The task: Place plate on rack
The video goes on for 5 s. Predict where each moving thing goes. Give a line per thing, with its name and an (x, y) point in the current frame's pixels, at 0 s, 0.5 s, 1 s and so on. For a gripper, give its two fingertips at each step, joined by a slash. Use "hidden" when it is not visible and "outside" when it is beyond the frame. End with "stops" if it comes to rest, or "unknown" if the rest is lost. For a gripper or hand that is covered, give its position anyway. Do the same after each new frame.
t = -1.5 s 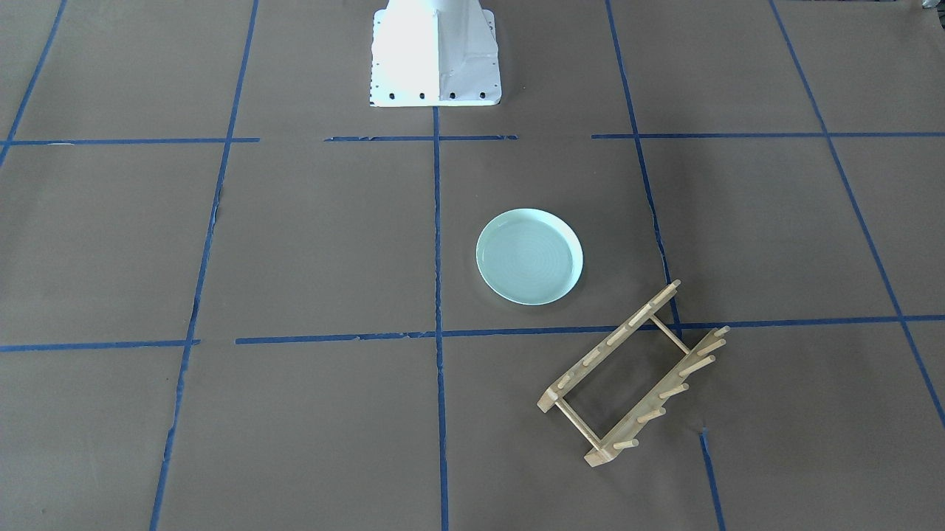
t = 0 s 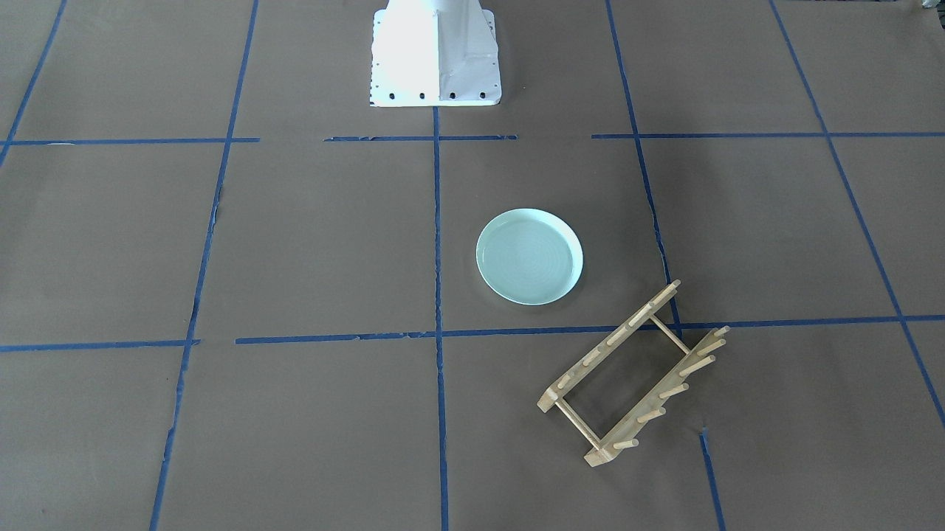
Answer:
light green plate: (529, 257) (529, 257) (529, 257) (529, 257) (529, 257) (529, 257) (529, 257) (529, 260) (530, 266) (539, 275) (568, 291)
robot's left gripper: outside (913, 203)/(864, 195) (715, 211)/(668, 214) (566, 226)/(517, 239) (518, 252)/(471, 267) (510, 268)/(467, 282) (506, 273)/(468, 286) (497, 274)/(471, 283) (490, 281)/(487, 282) (483, 277)/(482, 278) (496, 252)/(494, 253)

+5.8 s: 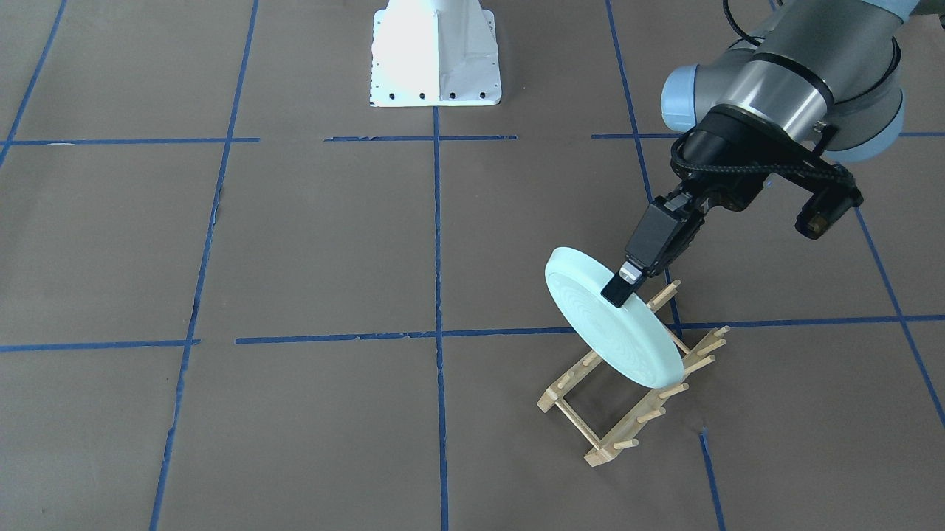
light green plate: (614, 317) (638, 349) (650, 371) (641, 376) (633, 382) (621, 393) (614, 398) stops
robot's left gripper: (608, 300)/(607, 300) (654, 349)/(653, 349) (661, 364)/(661, 364) (658, 377)/(658, 377) (634, 374)/(634, 374) (629, 376)/(627, 377) (644, 366)/(629, 368) (756, 335)/(707, 340) outside/(880, 303) outside outside

